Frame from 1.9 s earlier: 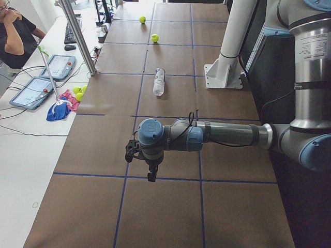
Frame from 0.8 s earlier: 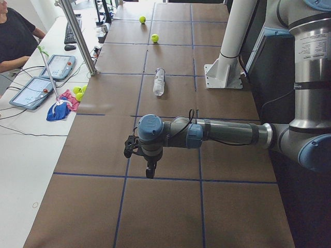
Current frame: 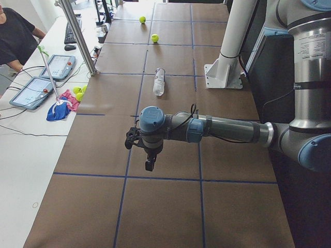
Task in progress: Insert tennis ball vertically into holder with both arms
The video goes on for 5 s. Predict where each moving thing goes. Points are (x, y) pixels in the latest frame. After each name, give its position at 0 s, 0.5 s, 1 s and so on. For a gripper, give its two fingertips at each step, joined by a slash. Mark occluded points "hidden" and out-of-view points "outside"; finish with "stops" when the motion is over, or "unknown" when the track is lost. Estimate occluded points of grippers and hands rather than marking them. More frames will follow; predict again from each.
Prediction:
robot's left gripper: (151, 167)/(157, 150) (150, 156)/(158, 140) (145, 127)/(156, 116) (141, 91)/(153, 83) (148, 75)/(159, 70) (151, 67)/(162, 64) (151, 65)/(162, 63) (155, 67)/(166, 68) (155, 68)/(166, 70) (155, 71)/(166, 74) (155, 73)/(166, 75)

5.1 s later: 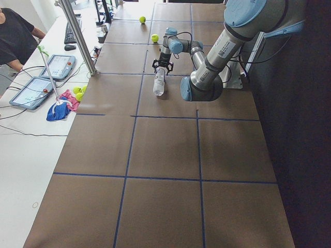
clear tennis ball can: (159, 82) (159, 82) (159, 82) (159, 76) (158, 67) (158, 60) (158, 54) (159, 54) (160, 58) (161, 62) (161, 62)
robot's left gripper: (155, 73)/(166, 76) (155, 75)/(166, 78) (155, 78)/(164, 80) (154, 74)/(163, 76) (151, 61)/(160, 63) (150, 46)/(159, 46) (150, 43)/(158, 40) (154, 51)/(162, 47) (155, 55)/(162, 51) stops
robot's right gripper: (166, 1)/outside (166, 2)/outside (166, 2)/outside (166, 2)/outside (166, 2)/outside (164, 3)/(163, 0) (164, 4)/(161, 1) (163, 4)/(160, 1) (163, 4)/(160, 0) (163, 4)/(160, 0) (160, 7)/(158, 4)

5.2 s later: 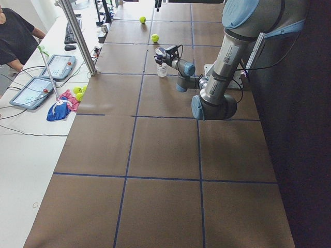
robot's right gripper: (158, 11)/(156, 7) (155, 18)/(153, 14) (153, 27)/(152, 22) (156, 33)/(155, 28) (156, 36)/(155, 31) (156, 38)/(155, 33) (155, 40)/(154, 35) (154, 40)/(154, 36) (149, 38)/(149, 36) (149, 35)/(150, 33) (155, 35)/(157, 34)

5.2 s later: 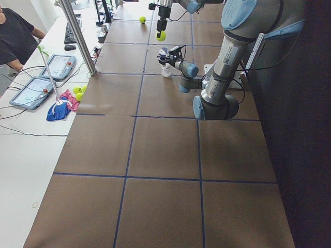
yellow tennis ball: (161, 36) (162, 39) (164, 41) (165, 44) (166, 53) (167, 62) (167, 71) stops
robot's right gripper: (158, 37)/(161, 37) (162, 43)/(165, 41) (163, 45)/(166, 43) (163, 47)/(165, 45) (163, 47)/(165, 44) (162, 46)/(166, 43) (159, 43)/(163, 40) (149, 33)/(151, 29) (140, 27)/(141, 22) (138, 20)/(137, 14) (141, 18)/(140, 11)

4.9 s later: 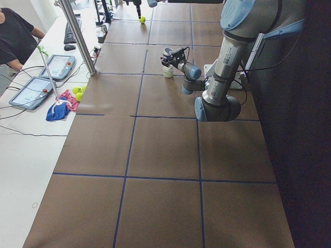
yellow tennis ball: (142, 20) (142, 20) (142, 20) (142, 20) (142, 20) (143, 20) (146, 22) (150, 25) (158, 31) (165, 38) (166, 41)
robot's right gripper: (141, 18)/(140, 11) (144, 17)/(142, 11) (145, 19)/(142, 13) (145, 21)/(143, 15) (145, 22)/(142, 16) (144, 21)/(142, 17) (140, 21)/(139, 16) (150, 27)/(149, 23) (161, 36)/(162, 33) (166, 41)/(168, 38) (166, 44)/(168, 42)

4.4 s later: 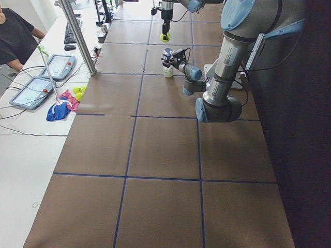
yellow tennis ball: (165, 37) (166, 41) (167, 44) (167, 52) (168, 60) (169, 67) stops
robot's left gripper: (162, 59)/(171, 53) (162, 58)/(172, 53) (162, 59)/(172, 53) (162, 58)/(172, 53) (162, 59)/(172, 53) (163, 57)/(172, 51) (165, 54)/(175, 47) (166, 44)/(177, 37) (151, 49)/(160, 41) (134, 60)/(142, 53) (115, 87)/(123, 79)
robot's right gripper: (165, 40)/(167, 37) (166, 44)/(168, 41) (167, 46)/(168, 43) (167, 47)/(169, 44) (166, 47)/(169, 43) (160, 41)/(163, 38) (149, 31)/(152, 28) (144, 20)/(146, 17) (142, 12)/(142, 7) (141, 5)/(142, 0) (144, 1)/outside

